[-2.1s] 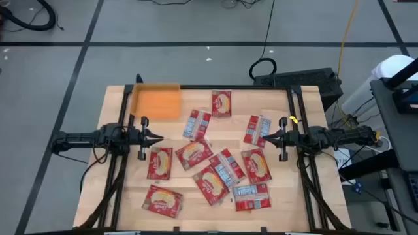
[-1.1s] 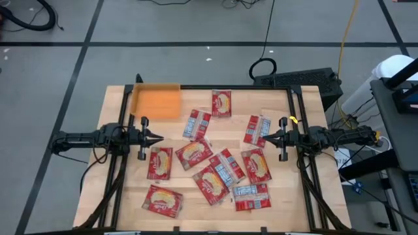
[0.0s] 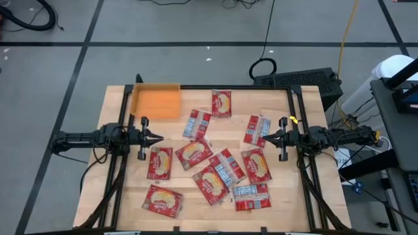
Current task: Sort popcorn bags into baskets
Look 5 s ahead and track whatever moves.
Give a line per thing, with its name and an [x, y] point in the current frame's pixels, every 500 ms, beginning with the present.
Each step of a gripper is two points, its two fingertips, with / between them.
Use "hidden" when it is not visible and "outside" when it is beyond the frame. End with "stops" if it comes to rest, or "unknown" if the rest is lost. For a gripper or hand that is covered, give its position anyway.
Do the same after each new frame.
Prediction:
robot's right gripper: [263, 139]/[263, 139] [263, 139]/[263, 139] [263, 139]/[263, 139] [263, 139]/[263, 139] [266, 136]/[266, 136] [267, 129]/[267, 129] [249, 132]/[249, 132] [244, 150]/[245, 145] [243, 153]/[243, 148] [243, 157]/[244, 151] [244, 154]/[244, 154]

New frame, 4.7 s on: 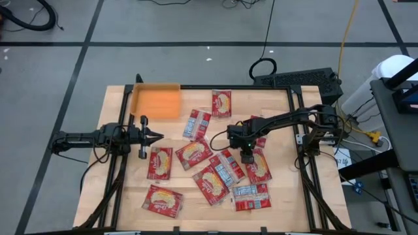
red popcorn bag: [257, 166] [247, 158] [229, 144] [209, 128] [202, 129] [199, 129] [195, 128] [182, 130] [176, 130] [176, 128] [176, 125]
robot's left gripper: [164, 136]/[164, 137] [164, 136]/[164, 137] [163, 127]/[163, 131] [168, 124]/[169, 134] [185, 122]/[188, 133] [199, 124]/[203, 132] [195, 125]/[196, 126] [176, 125]/[176, 127] [172, 129]/[172, 130] [172, 126]/[172, 128] [172, 120]/[173, 127]
robot's right gripper: [244, 157]/[243, 151] [241, 152]/[241, 152] [226, 130]/[226, 130] [212, 121]/[212, 121] [206, 116]/[206, 116] [201, 122]/[201, 122] [206, 120]/[207, 117] [207, 130]/[210, 122] [188, 136]/[190, 126] [182, 130]/[182, 129] [184, 126]/[184, 125]

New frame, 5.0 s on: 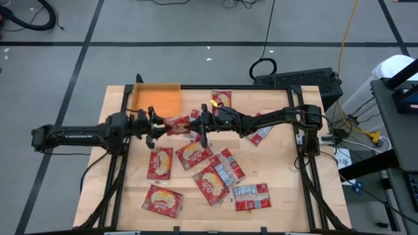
red popcorn bag: [176, 125] [178, 123] [171, 113] [164, 103] [157, 93] [154, 95] [150, 98] [149, 100] [148, 102] stops
robot's left gripper: [172, 120]/[173, 127] [175, 120]/[176, 126] [167, 112]/[168, 114] [148, 95]/[149, 96] [154, 95]/[155, 96] [146, 99]/[147, 99] [147, 100]/[148, 100] [147, 100]/[148, 101] [146, 103]/[148, 103] [143, 105]/[146, 105] [140, 98]/[143, 99]
robot's right gripper: [184, 126]/[184, 125] [185, 124]/[185, 124] [190, 120]/[191, 115] [207, 125]/[208, 120] [216, 129]/[218, 124] stops

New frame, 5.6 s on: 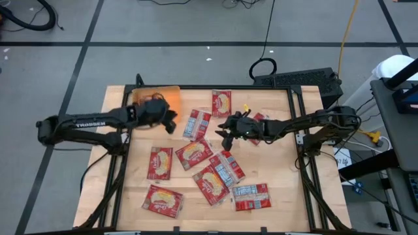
red popcorn bag: [194, 153] [194, 153] [195, 153] [199, 152] [202, 149] [204, 143] [206, 137] [208, 128] [206, 118] [204, 111] [192, 102]
robot's left gripper: [176, 113]/[178, 115] [179, 146]/[180, 152] [178, 146]/[181, 157] [182, 150]/[182, 152] [188, 138]/[188, 138] [190, 136]/[190, 136] [192, 131]/[192, 132] [178, 116]/[182, 123] [178, 117]/[181, 124] [192, 106]/[192, 117] [199, 111]/[199, 112]
robot's right gripper: [215, 132]/[218, 127] [214, 143]/[216, 138] [210, 143]/[211, 138] [207, 141]/[208, 135] [204, 135]/[206, 129] [207, 138]/[209, 130] [206, 138]/[207, 135] [216, 129]/[216, 129] [213, 120]/[213, 119] [214, 112]/[214, 111] [210, 113]/[210, 112]

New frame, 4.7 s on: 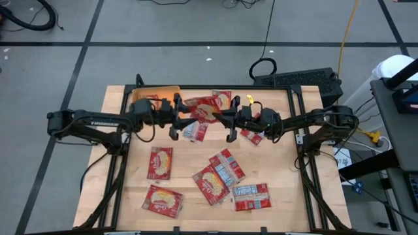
red popcorn bag: [203, 110] [185, 97] [176, 94] [172, 96] [168, 99] [169, 100] [170, 101] [169, 102] stops
robot's left gripper: [199, 111]/[198, 119] [190, 102]/[190, 103] [167, 92]/[167, 93] [166, 96]/[167, 96] [166, 99]/[166, 100] [163, 102]/[167, 103] [162, 102]/[168, 104] [160, 97]/[165, 99] [157, 103]/[162, 106] [150, 102]/[156, 104] [144, 105]/[151, 106]
robot's right gripper: [213, 112]/[213, 112] [211, 110]/[212, 107] [212, 115]/[215, 108] [212, 116]/[215, 109] [213, 118]/[216, 111] [213, 118]/[216, 111] [213, 119]/[216, 112] [213, 119]/[216, 113] [213, 119]/[217, 113] stops

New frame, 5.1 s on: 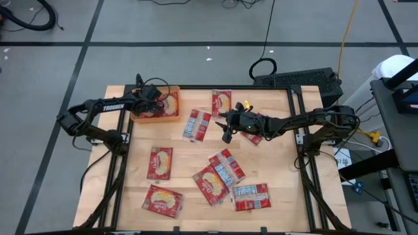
robot's left gripper: [145, 104]/[151, 106] [147, 103]/[148, 103] [146, 101]/[146, 101] [151, 100]/[151, 100] [148, 96]/[148, 96] [147, 100]/[147, 100] [150, 101]/[150, 101] [149, 100]/[149, 100] [161, 98]/[161, 99] [182, 113]/[182, 114] [183, 114]/[185, 117]

